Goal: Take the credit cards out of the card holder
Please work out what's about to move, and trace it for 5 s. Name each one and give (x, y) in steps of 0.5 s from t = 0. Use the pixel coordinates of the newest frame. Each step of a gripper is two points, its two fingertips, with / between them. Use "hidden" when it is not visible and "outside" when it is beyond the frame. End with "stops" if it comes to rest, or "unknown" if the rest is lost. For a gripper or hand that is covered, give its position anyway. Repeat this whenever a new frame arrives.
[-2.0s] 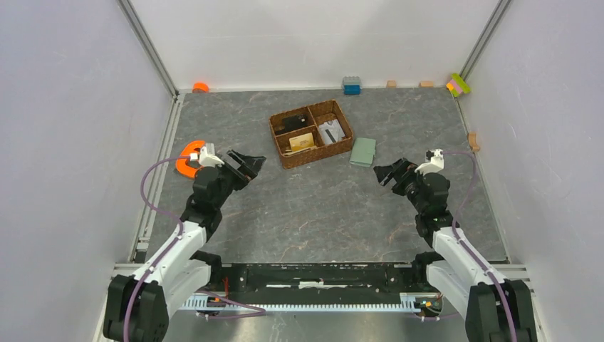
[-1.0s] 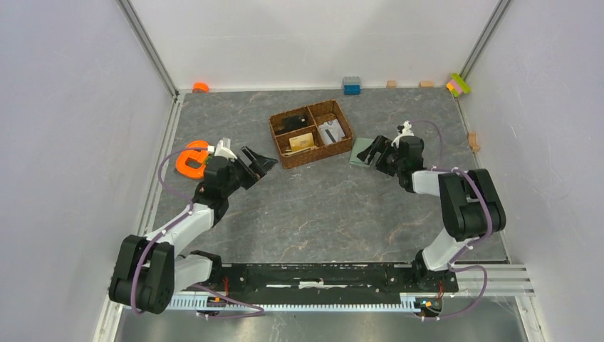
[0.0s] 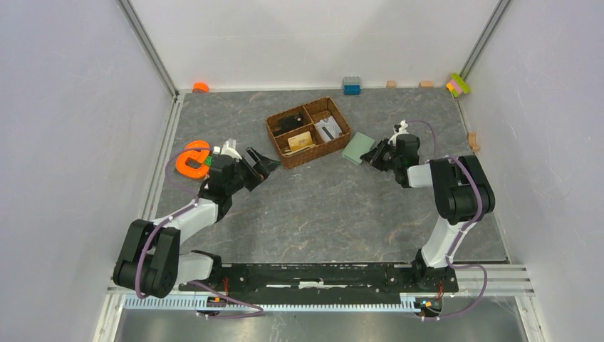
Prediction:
green card holder: (359, 148) (355, 156) (341, 171) (332, 180) (332, 180) hidden hidden hidden hidden (328, 175) (337, 180)
robot's left gripper: (267, 175)/(280, 164) (276, 172)/(290, 163) (302, 176)/(318, 172) (304, 180)/(322, 177) (309, 186)/(326, 183) (315, 189)/(329, 188) (317, 183)/(338, 191) (315, 180)/(336, 191) (322, 183)/(332, 188) (325, 187)/(332, 188) (324, 184)/(329, 183)
robot's right gripper: (363, 157)/(363, 157) (363, 162)/(363, 162) (339, 174)/(348, 174) (341, 179)/(356, 179) (338, 180)/(348, 180) (335, 179)/(342, 179) (361, 170)/(371, 172) (371, 166)/(382, 169) (369, 167)/(380, 170) (355, 175)/(365, 177) (350, 175)/(359, 176)

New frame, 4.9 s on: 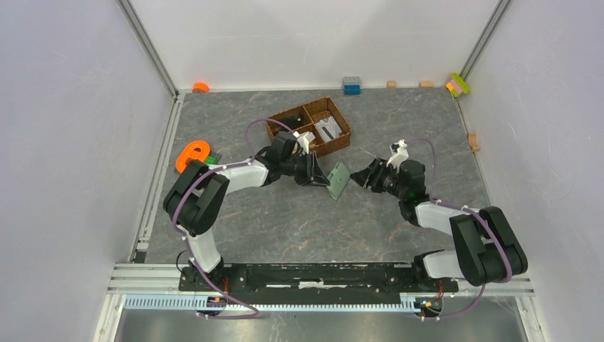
green card holder: (338, 180) (334, 182) (333, 182) (333, 181) (333, 183) (329, 183) (329, 183) (328, 183) (326, 180) (324, 166) (330, 166)
robot's left gripper: (326, 185)/(329, 184) (315, 186)/(329, 183) (313, 184)/(327, 184) (322, 186)/(325, 186) (325, 188)/(325, 188) (319, 186)/(320, 186) (315, 186)/(327, 187) (323, 186)/(323, 186) (321, 180)/(321, 180) (318, 171)/(318, 171) (322, 172)/(322, 172)
robot's right gripper: (351, 175)/(360, 176) (347, 175)/(357, 176) (343, 180)/(353, 182) (335, 183)/(344, 185) (333, 184)/(344, 186) (336, 183)/(345, 184) (334, 183)/(343, 184) (332, 184)/(341, 185) (336, 172)/(351, 172) (342, 171)/(351, 166) (338, 174)/(343, 167)

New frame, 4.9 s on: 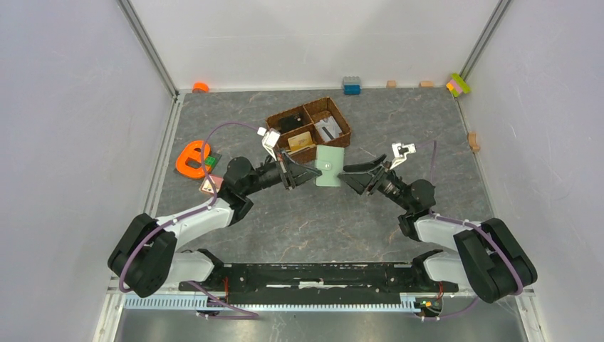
robot's left gripper: (321, 172)/(321, 172) (323, 174)/(323, 174) (321, 172)/(321, 172) (317, 174)/(325, 177) (318, 175)/(327, 179) (314, 175)/(320, 177) (296, 170)/(300, 170) (292, 171)/(308, 171) (299, 169)/(316, 171) (304, 173)/(320, 176) (301, 172)/(311, 173)
robot's right gripper: (339, 173)/(344, 166) (340, 171)/(340, 170) (340, 170)/(340, 170) (343, 168)/(343, 168) (333, 176)/(333, 176) (333, 177)/(333, 177) (337, 176)/(337, 176) (342, 173)/(342, 173) (343, 169)/(343, 169) (339, 169)/(339, 169) (335, 171)/(335, 171)

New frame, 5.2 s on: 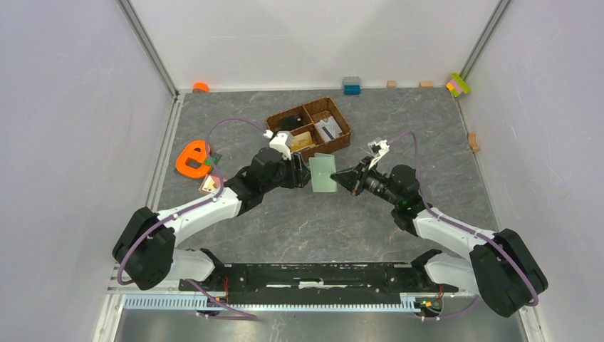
green card holder: (323, 173) (323, 173) (309, 189) (313, 189) (310, 188) (311, 186) (317, 186) stops
robot's left gripper: (300, 173)/(312, 174) (310, 174)/(310, 174) (312, 177)/(312, 177) (312, 177)/(312, 177) (306, 174)/(306, 174) (307, 176)/(307, 176) (321, 182)/(321, 182) (330, 186)/(330, 186) (315, 179)/(315, 179) stops
robot's right gripper: (332, 174)/(332, 174) (332, 173)/(332, 173) (332, 172)/(347, 168) (328, 179)/(344, 174) (310, 187)/(324, 177) (322, 183)/(329, 180) (329, 176)/(336, 174) (328, 176)/(337, 173) (330, 179)/(352, 173) (337, 175)/(361, 174) (340, 179)/(361, 178)

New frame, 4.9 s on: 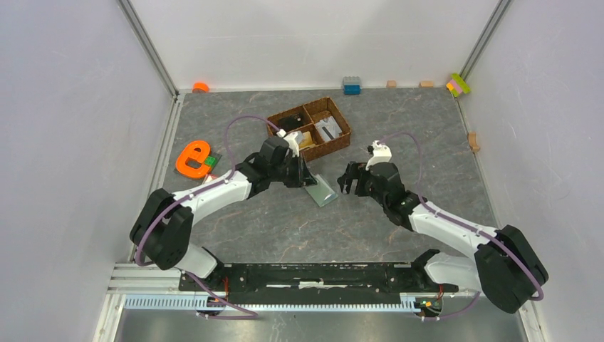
robot's left gripper: (315, 182)/(315, 182) (313, 188)/(314, 188) (309, 187)/(311, 187) (306, 186)/(309, 186) (300, 186)/(313, 186) (298, 187)/(316, 187) (299, 188)/(305, 187) (304, 188)/(305, 188) (302, 183)/(302, 183) (302, 177)/(303, 177) (306, 176)/(307, 177)
robot's right gripper: (340, 178)/(362, 178) (335, 188)/(351, 186) (327, 194)/(341, 191) (325, 187)/(336, 183) (319, 187)/(327, 183) (315, 192)/(322, 187) (309, 194)/(316, 189) (325, 178)/(334, 174) (350, 172)/(365, 170) (350, 175)/(371, 172) (346, 173)/(366, 166)

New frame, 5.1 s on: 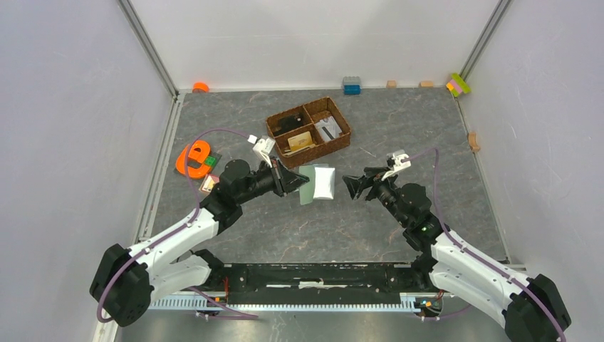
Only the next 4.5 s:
green card holder: (317, 184) (318, 186) (315, 186) (315, 187) (316, 188) (318, 191) (322, 191) (327, 190) stops
robot's left gripper: (308, 178)/(308, 178) (308, 179)/(309, 179) (303, 179)/(304, 179) (302, 179)/(303, 179) (306, 180)/(306, 181) (307, 181)/(307, 182) (308, 178)/(308, 178) (313, 178)/(315, 179) (320, 184)/(338, 194) (316, 189)/(328, 195)
robot's right gripper: (344, 175)/(364, 168) (338, 178)/(356, 168) (345, 175)/(364, 170) (329, 187)/(341, 175) (324, 193)/(333, 179) (323, 194)/(328, 181) (325, 192)/(327, 188) (331, 185)/(331, 185) (335, 188)/(335, 188) (335, 187)/(335, 187)

